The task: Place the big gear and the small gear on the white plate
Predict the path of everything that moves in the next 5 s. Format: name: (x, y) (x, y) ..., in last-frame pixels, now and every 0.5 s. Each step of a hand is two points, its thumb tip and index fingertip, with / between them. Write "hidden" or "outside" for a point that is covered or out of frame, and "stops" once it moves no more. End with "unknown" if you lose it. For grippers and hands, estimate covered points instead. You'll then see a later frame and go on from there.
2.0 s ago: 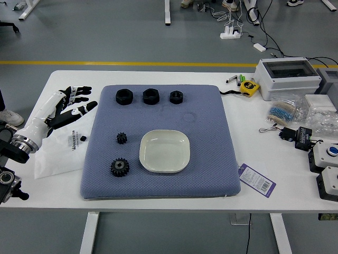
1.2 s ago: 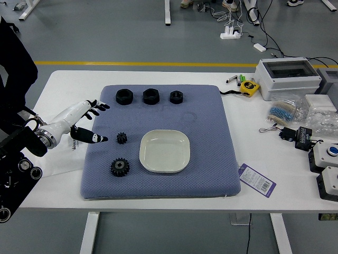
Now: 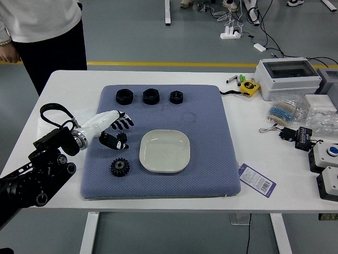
small black gear: (122, 138) (122, 138) (121, 138) (121, 139) (121, 130) (150, 134) (167, 158) (172, 168) stops
white and black robot hand: (128, 147)/(133, 125) (125, 143)/(129, 127) (124, 141)/(127, 128) (125, 143)/(128, 130) (126, 135)/(127, 120) (154, 139)/(157, 122) (170, 165)/(177, 148) (168, 162)/(173, 140) (130, 152)/(131, 130) (126, 170)/(128, 147) (127, 177)/(129, 155)
human hand with bracelet on the left: (19, 58)/(15, 62) (33, 74)/(30, 78) (37, 77)/(35, 82) stops

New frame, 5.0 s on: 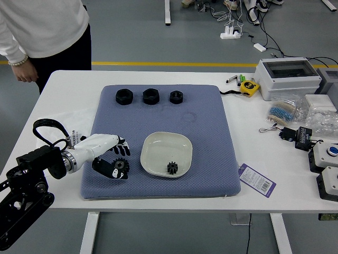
big black gear: (120, 167) (120, 167) (121, 169) (119, 165) (122, 146) (153, 135) (170, 137) (171, 148) (172, 151) stops
white and black robot hand: (127, 177)/(129, 155) (124, 179)/(127, 158) (124, 180)/(130, 161) (121, 176)/(127, 158) (126, 157)/(130, 140) (157, 146)/(160, 128) (173, 147)/(177, 129) (170, 156)/(176, 137) (173, 155)/(174, 136) (165, 140)/(162, 120) (136, 117)/(126, 102)
human hand with bracelet on the left: (38, 77)/(35, 81) (38, 77)/(35, 81) (38, 78)/(35, 82) (41, 78)/(38, 83) (41, 79)/(39, 83) (41, 79)/(38, 83) (41, 79)/(38, 84) (41, 79)/(38, 84) (41, 79)/(38, 84) (31, 73)/(27, 78) outside

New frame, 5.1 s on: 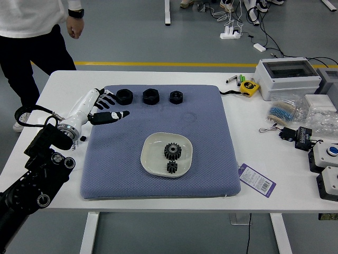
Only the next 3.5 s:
white and black robot hand: (129, 113)/(117, 99) (91, 106)/(81, 99) (77, 106)/(72, 102) (73, 108)/(69, 105) (67, 106)/(63, 102) (61, 104)/(60, 100) (60, 103)/(59, 99) (59, 102)/(59, 98)

